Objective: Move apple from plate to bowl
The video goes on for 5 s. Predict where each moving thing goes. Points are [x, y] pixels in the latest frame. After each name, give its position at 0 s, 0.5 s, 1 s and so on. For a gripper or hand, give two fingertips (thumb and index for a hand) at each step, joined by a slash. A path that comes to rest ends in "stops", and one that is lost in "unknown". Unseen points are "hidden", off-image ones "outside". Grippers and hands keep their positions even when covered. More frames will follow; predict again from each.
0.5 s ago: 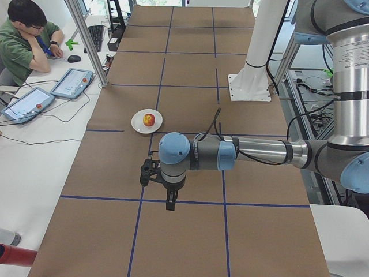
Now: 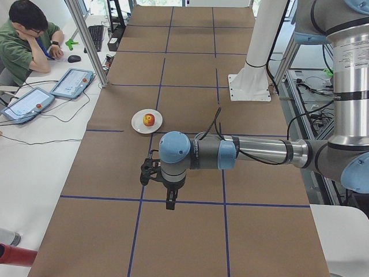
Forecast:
red-yellow apple: [149, 119] [149, 119] [149, 119] [149, 119] [149, 119] [149, 119] [149, 119] [149, 119] [148, 119] [144, 116] [158, 128]
gripper: [170, 209]/[172, 196] [158, 186]/[160, 174] [147, 162]/[149, 151] [139, 143]/[141, 133] [142, 134]/[144, 125] [144, 125]/[146, 117] [147, 126]/[148, 118] [149, 127]/[150, 119] [148, 126]/[149, 119] [143, 123]/[145, 115] [157, 136]/[158, 128]

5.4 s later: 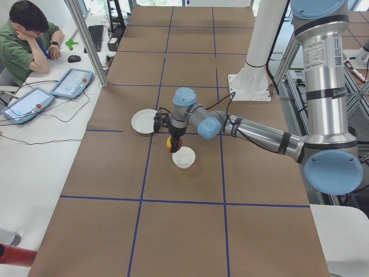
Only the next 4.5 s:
red-yellow apple: [174, 143] [179, 150] [182, 154] [185, 156] [186, 156] [187, 156] [187, 156] [187, 156] hidden hidden
gripper: [174, 152]/[175, 143] [179, 159]/[180, 149] [184, 162]/[184, 153] [186, 163]/[186, 154] [187, 161]/[186, 152] [183, 165]/[183, 156] [171, 178]/[173, 167] [167, 188]/[169, 176] [170, 193]/[172, 181] [173, 198]/[176, 186]
hand on the left: [25, 35]/[17, 31] [25, 35]/[17, 31] [25, 35]/[17, 31] [25, 35]/[17, 31] [25, 35]/[16, 31] [26, 35]/[18, 30] [28, 33]/[25, 26] [36, 34]/[36, 27] [50, 37]/[53, 34] [65, 41]/[70, 41]

